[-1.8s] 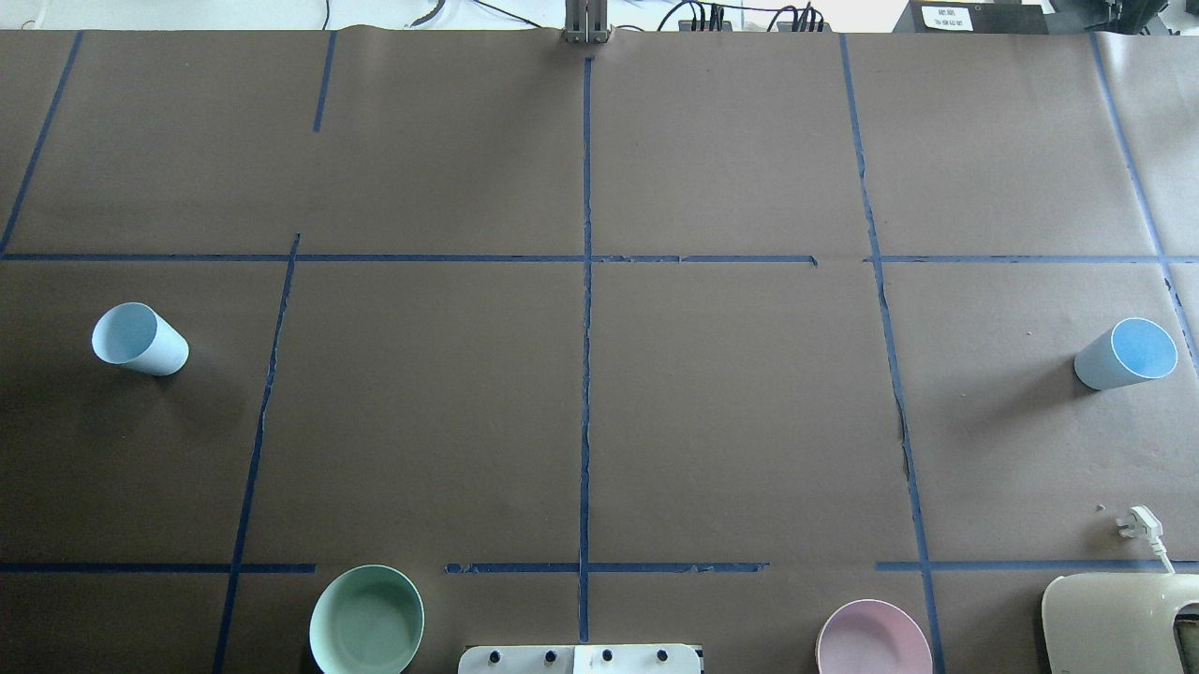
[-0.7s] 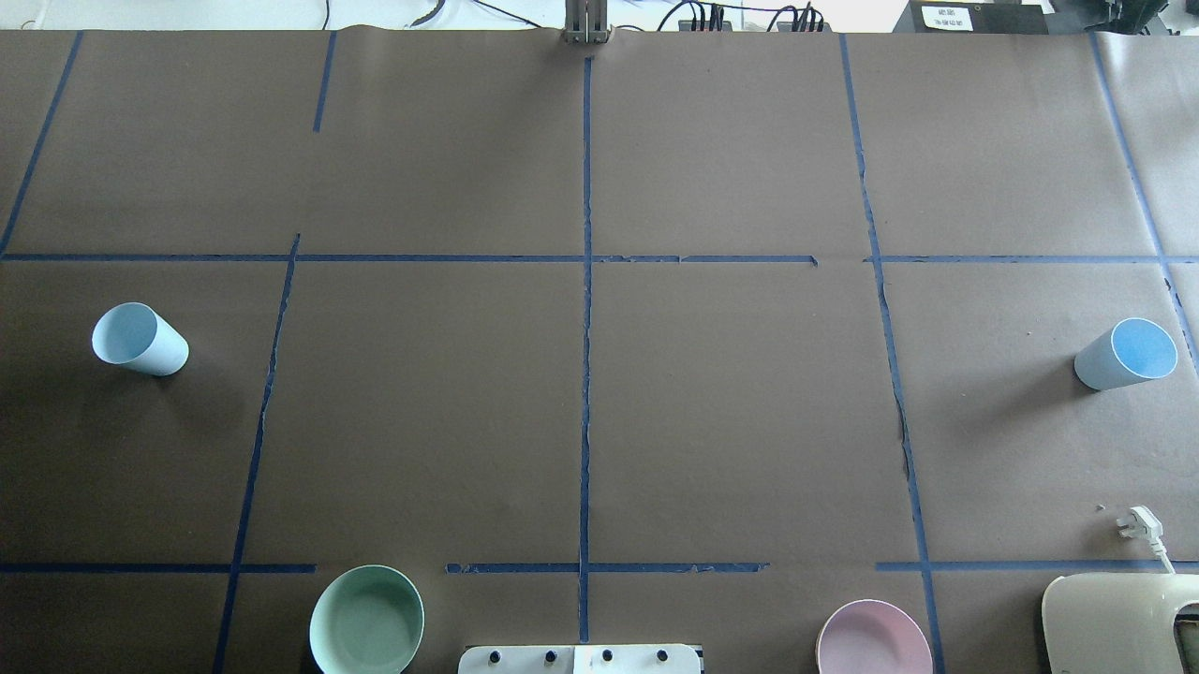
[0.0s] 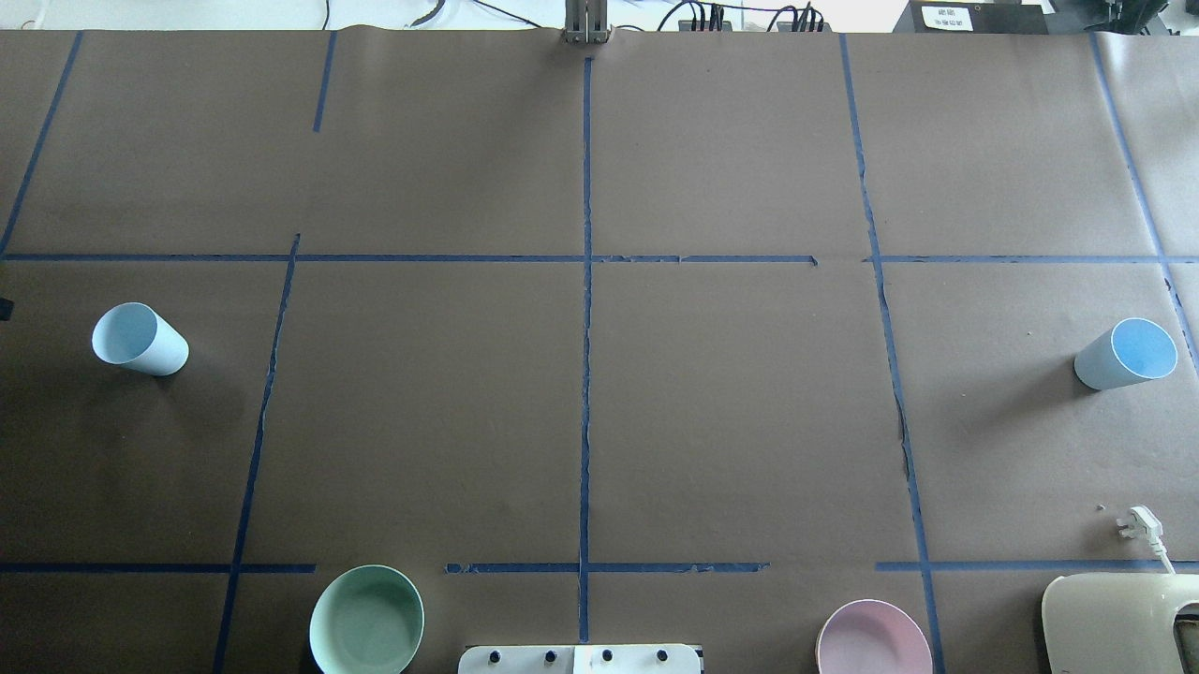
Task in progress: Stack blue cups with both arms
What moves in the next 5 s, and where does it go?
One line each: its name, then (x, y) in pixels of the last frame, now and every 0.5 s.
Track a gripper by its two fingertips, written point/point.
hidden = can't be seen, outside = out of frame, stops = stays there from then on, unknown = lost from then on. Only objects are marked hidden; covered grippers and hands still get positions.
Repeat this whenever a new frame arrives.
pale blue cup: (141, 339) (141, 339) (141, 339) (142, 339) (142, 339) (246, 301) (370, 268) (512, 290) (586, 350) stops
robot's left gripper: outside/(5, 311) (7, 329)/(80, 327) (40, 326)/(111, 320) (79, 352)/(142, 349) (115, 359)/(135, 359) (183, 325)/(186, 325) (382, 283)/(385, 282) (538, 329)/(541, 329) (558, 374)/(567, 372) (518, 342)/(576, 336) (251, 217)/(327, 230)

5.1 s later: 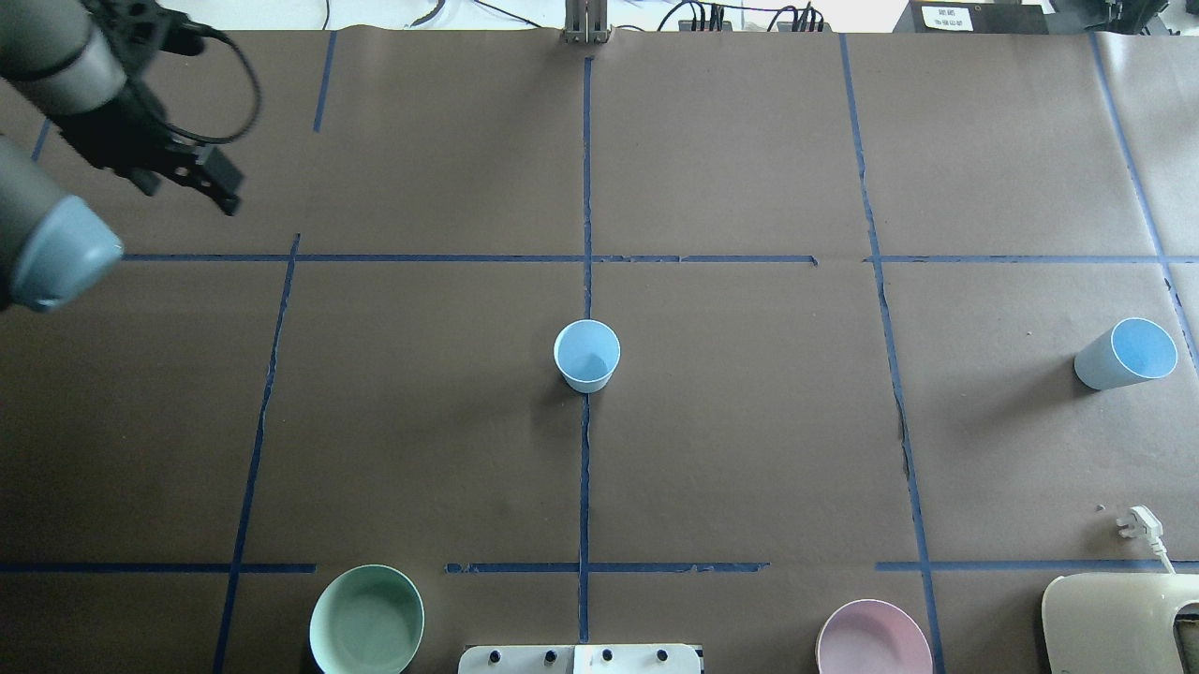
blue cup: (1126, 354) (1126, 354) (1126, 354) (1126, 354) (1126, 354) (1109, 338) (1080, 310) (919, 271) (716, 294) (594, 318) (586, 348)
robot's left gripper: (155, 192)/(230, 210) outside outside outside outside outside outside outside outside stops
robot's right gripper: outside outside outside (1181, 321)/outside (1147, 337)/outside (1137, 354)/(1160, 353) (1104, 319)/(1107, 319) (920, 257)/(923, 258) (686, 287)/(689, 288) (621, 329)/(624, 330) (608, 341)/(623, 346)

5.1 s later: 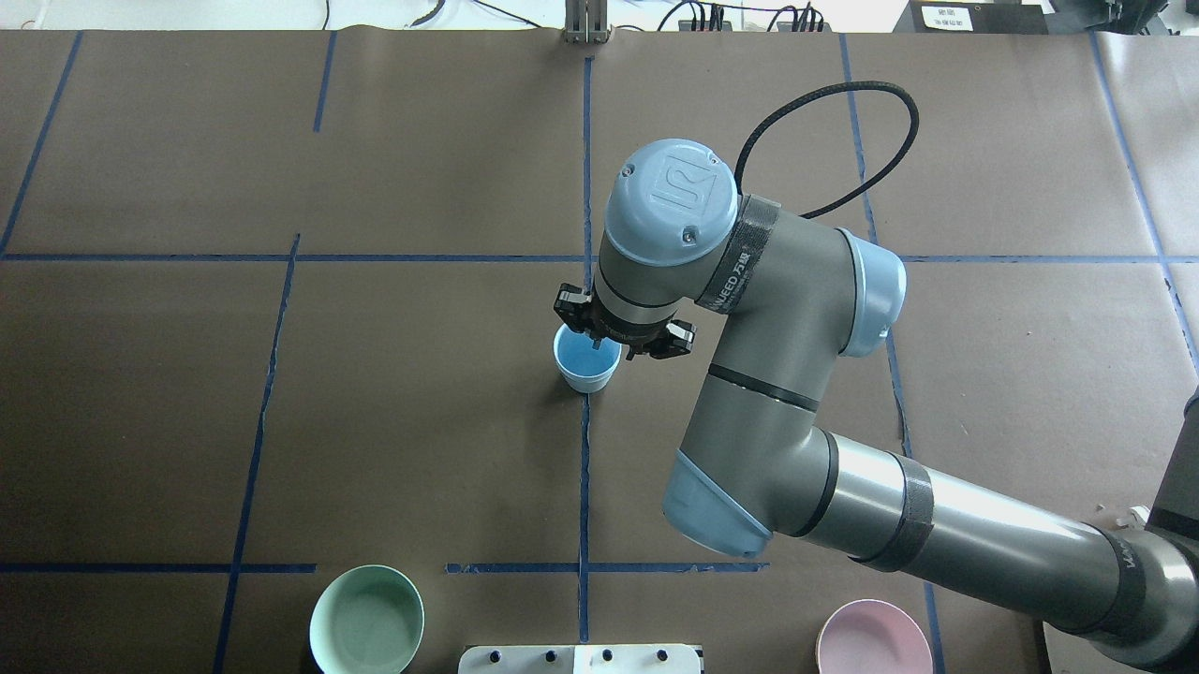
robot's right gripper: (600, 339)/(629, 348) (658, 249)/(736, 267) (995, 166)/(1067, 162) outside outside stops

